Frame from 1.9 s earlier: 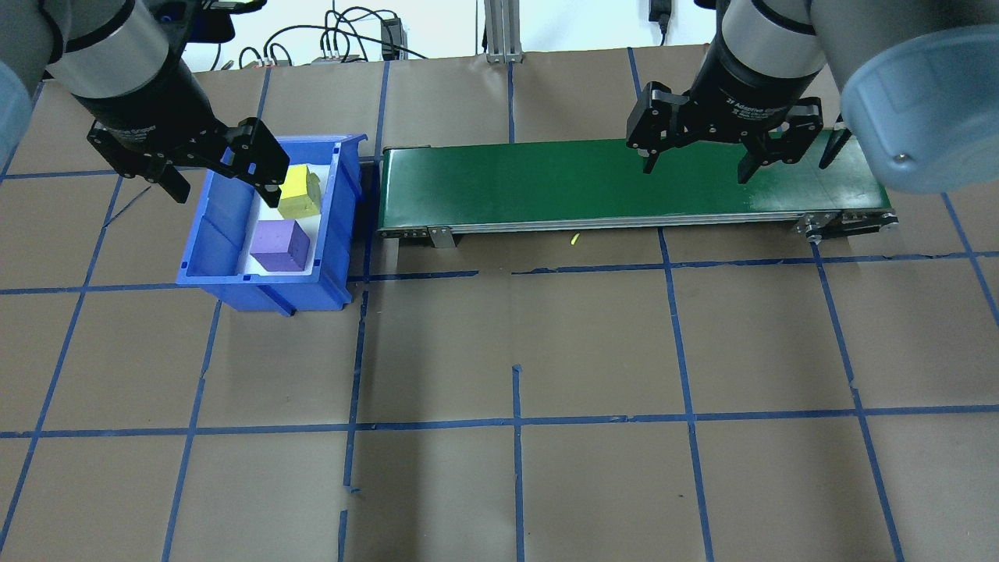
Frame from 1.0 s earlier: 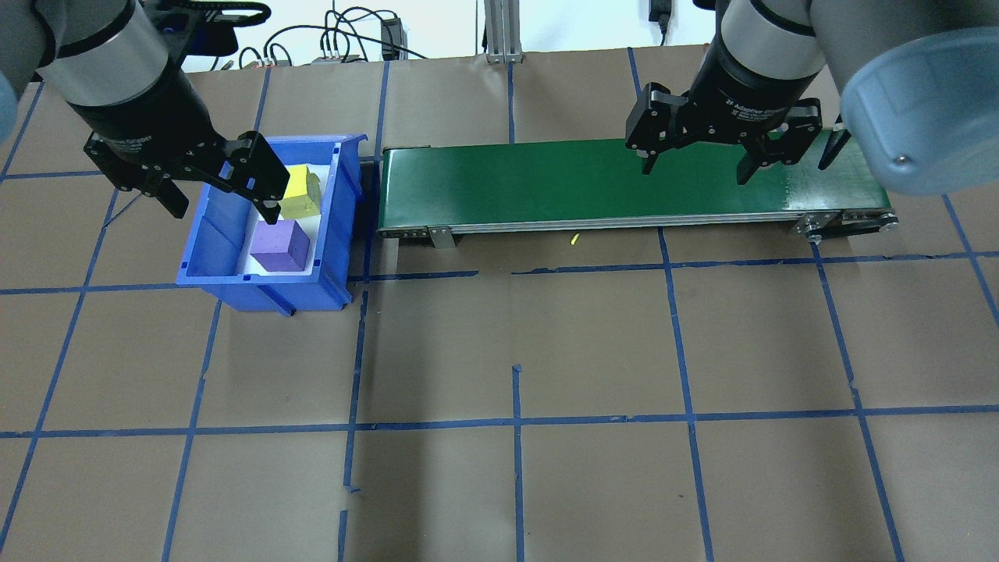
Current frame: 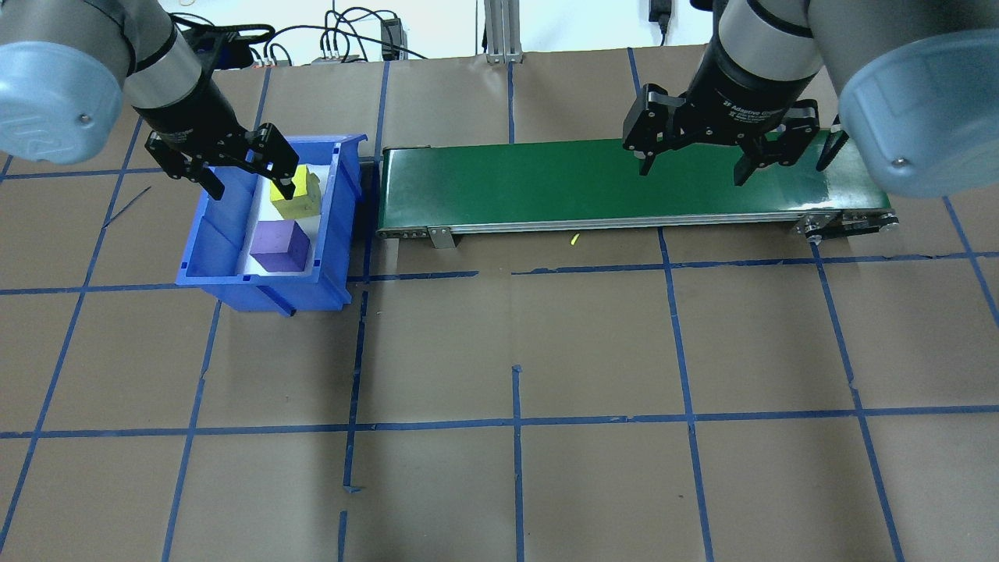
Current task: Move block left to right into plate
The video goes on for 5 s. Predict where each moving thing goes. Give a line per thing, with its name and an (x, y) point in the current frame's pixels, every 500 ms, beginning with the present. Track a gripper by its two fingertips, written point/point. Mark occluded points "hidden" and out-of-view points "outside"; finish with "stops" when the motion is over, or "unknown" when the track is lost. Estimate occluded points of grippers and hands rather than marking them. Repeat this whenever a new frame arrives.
purple block: (279, 245) (279, 245) (279, 245) (278, 245) (272, 244) (258, 215) (322, 193) (384, 175) (411, 176) (425, 182) (443, 179)
left gripper: (217, 197)/(290, 198) (231, 218)/(296, 217) (230, 236)/(292, 234) (247, 243)/(298, 242) (243, 237)/(291, 242) (226, 203)/(280, 214) (290, 181)/(346, 191) (358, 165)/(408, 173) (386, 166)/(433, 172) (396, 170)/(446, 177) (367, 162)/(430, 162)

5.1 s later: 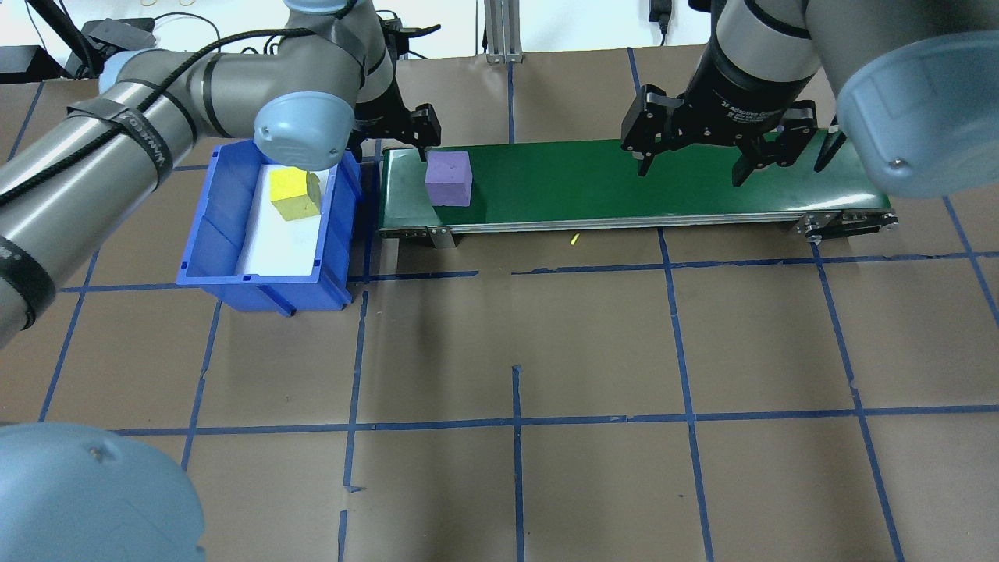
purple block: (448, 178) (467, 178) (488, 176) (506, 176) (526, 175) (547, 175) (568, 173) (589, 173) (610, 172) (630, 171) (650, 170)
yellow block: (297, 192) (297, 192) (297, 192) (297, 192) (293, 185) (285, 168) (354, 150) (407, 166) (425, 176) (429, 182) (439, 182)
left gripper: (359, 159)/(425, 158) (288, 159)/(354, 153) (257, 176)/(318, 165) (268, 187)/(319, 181) (266, 178)/(310, 179) (256, 157)/(302, 161) (325, 139)/(373, 144) (381, 155)/(427, 159) (400, 163)/(442, 168) (399, 171)/(446, 173) (390, 167)/(448, 164)
right gripper: (642, 175)/(737, 184) (640, 175)/(735, 184) (640, 175)/(735, 184) (640, 175)/(735, 184) (640, 175)/(736, 184) (642, 175)/(737, 184) (647, 181)/(738, 190) (644, 231)/(724, 239) (686, 235)/(763, 238) (788, 208)/(861, 207) (859, 181)/(924, 182)

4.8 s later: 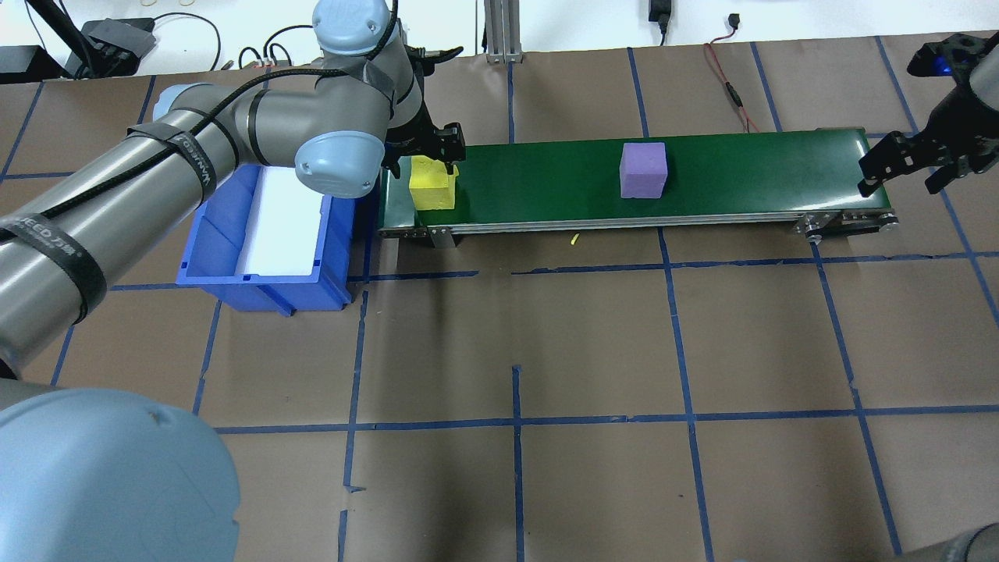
purple block: (643, 170) (665, 169) (685, 168) (707, 167) (729, 165) (750, 165) (772, 164) (786, 164) (795, 165) (847, 143) (976, 176)
yellow block: (432, 183) (454, 181) (474, 180) (496, 179) (516, 178) (538, 177) (560, 176) (581, 175) (602, 175) (623, 174) (644, 172)
left gripper: (397, 175)/(451, 172) (365, 156)/(431, 151) (280, 182)/(359, 175) (207, 219)/(302, 214) (183, 187)/(282, 187) (200, 181)/(295, 182) (200, 178)/(291, 178) stops
right gripper: (863, 195)/(930, 192) (849, 154)/(909, 163) (833, 136)/(887, 149) (823, 112)/(875, 126) (804, 108)/(857, 120) (783, 123)/(835, 133) (768, 143)/(816, 154) (761, 148)/(817, 154) (767, 154)/(825, 152) (822, 138)/(879, 125) (955, 170)/(997, 158)

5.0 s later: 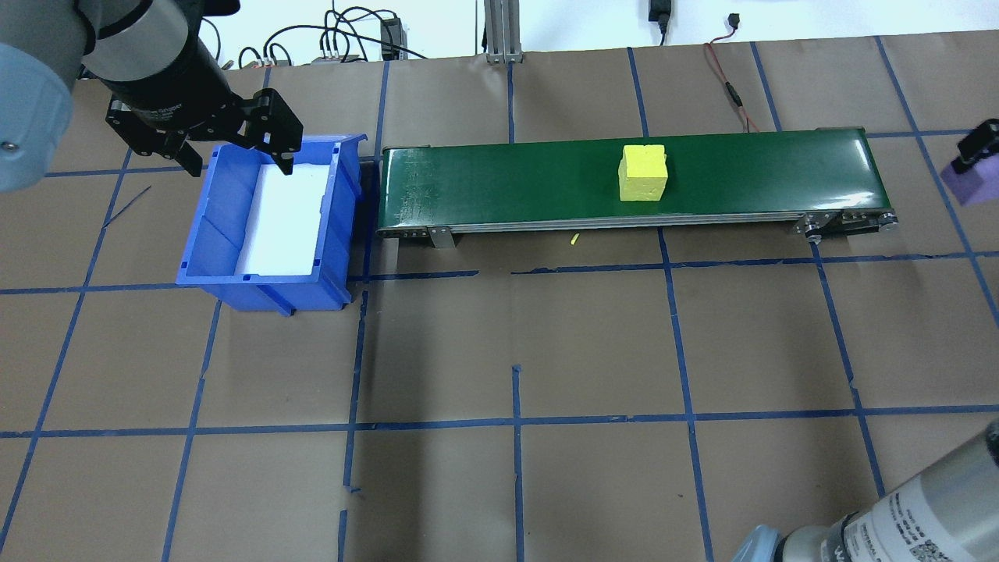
yellow block: (643, 172) (663, 172) (685, 170) (706, 170) (727, 169) (750, 169) (771, 167) (791, 166) (813, 165) (829, 167) (851, 166)
right gripper: (955, 170)/(997, 158) outside outside outside outside outside (898, 119)/(965, 122) (845, 119)/(903, 129) (801, 126)/(852, 143) (798, 149)/(860, 155) (823, 156)/(885, 156)

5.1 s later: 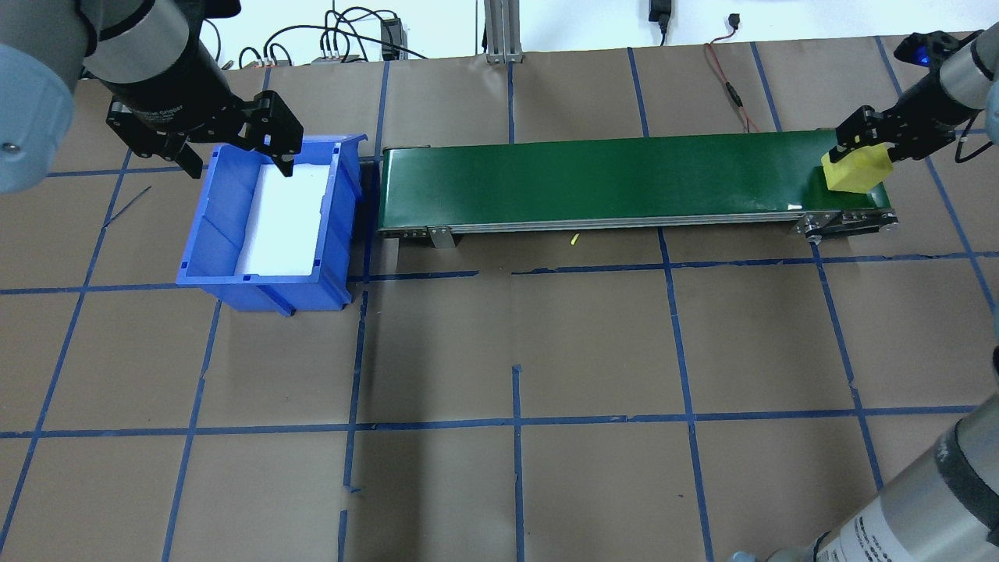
yellow block: (857, 165) (924, 176) hidden hidden hidden hidden hidden hidden hidden hidden hidden
right gripper: (830, 158)/(891, 156) (905, 172)/(957, 162) outside outside outside outside (937, 208)/(997, 211) (800, 193)/(889, 206) (723, 174)/(818, 187) (729, 165)/(826, 176) (700, 170)/(797, 174)

